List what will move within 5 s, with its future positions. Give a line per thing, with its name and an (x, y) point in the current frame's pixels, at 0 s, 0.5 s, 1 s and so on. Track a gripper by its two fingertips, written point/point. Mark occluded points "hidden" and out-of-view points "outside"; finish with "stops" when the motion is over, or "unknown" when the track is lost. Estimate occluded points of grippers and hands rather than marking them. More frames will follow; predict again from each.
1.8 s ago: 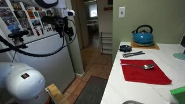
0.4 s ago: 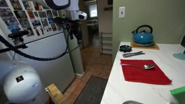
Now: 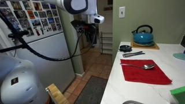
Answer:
metal spoon: (139, 66) (139, 66) (139, 66) (139, 66) (139, 66) (139, 66) (139, 66) (139, 66) (138, 66) (141, 63) (147, 62)
gripper: (93, 48)/(88, 42) (110, 53)/(107, 48) (119, 59)/(117, 53) (120, 59)/(118, 53) (124, 61)/(122, 55) (130, 64)/(128, 58) (132, 67)/(131, 61) (133, 67)/(132, 63) (132, 66)/(132, 65) (133, 65)/(133, 64) (141, 63)/(141, 62)

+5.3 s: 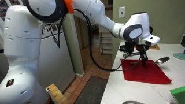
metal spoon: (151, 62) (153, 65) (156, 67) (156, 67) (153, 66) (150, 67) (147, 68) stops
red cloth: (143, 72) (143, 72) (143, 72) (143, 72) (141, 71) (138, 72) (135, 73) (134, 74) stops
gripper: (144, 64)/(144, 63) (147, 66)/(146, 65) (150, 68)/(149, 67) (150, 68)/(149, 67) (147, 67)/(146, 66) (143, 68)/(142, 67) (141, 69)/(140, 68) (141, 71)/(139, 68) (142, 70)/(140, 67) (142, 68)/(140, 65) (136, 63)/(134, 61)

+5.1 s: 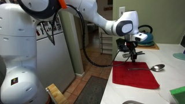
red cloth: (134, 75) (134, 75) (134, 75) (133, 74) (132, 73) (133, 74) (135, 76) (136, 77) (137, 78) stops
gripper: (134, 62)/(133, 60) (129, 60)/(128, 58) (127, 61)/(126, 59) (126, 63)/(125, 60) (126, 62)/(125, 60) (126, 61)/(126, 61) (127, 62)/(127, 62) (128, 62)/(128, 62) (129, 63)/(129, 63) (130, 65)/(130, 64) (131, 68)/(131, 67)

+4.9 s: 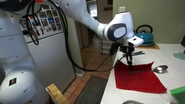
gripper: (131, 67)/(131, 66) (131, 70)/(131, 70) (131, 73)/(131, 73) (130, 76)/(130, 75) (132, 77)/(131, 72) (137, 80)/(134, 71) (142, 87)/(137, 75) (143, 88)/(138, 75) (144, 93)/(138, 80) (145, 97)/(140, 83) (147, 94)/(144, 86)

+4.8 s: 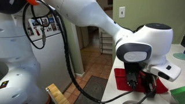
red cloth: (139, 81) (140, 80) (140, 80) (140, 79) (140, 75) (140, 71) (140, 67) (138, 67) (137, 68) (137, 70) (137, 71)
gripper: (146, 95)/(143, 86) (147, 92)/(144, 85) (148, 88)/(147, 84) (150, 80)/(150, 79) (149, 73)/(149, 72) (145, 66)/(144, 65) (140, 62)/(139, 62) (136, 64)/(136, 63) (135, 67)/(135, 67) (138, 69)/(132, 66) (139, 68)/(129, 63)

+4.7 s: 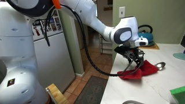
red cloth: (138, 71) (136, 71) (134, 72) (136, 75) (137, 78) (139, 81) stops
gripper: (139, 69)/(131, 64) (137, 67)/(128, 62) (135, 66)/(127, 60) (135, 67)/(129, 59) (137, 65)/(133, 56) (138, 67)/(136, 58) (142, 70)/(136, 62) (137, 72)/(131, 65) (135, 75)/(127, 68) (131, 74)/(129, 71) (130, 72)/(130, 71)

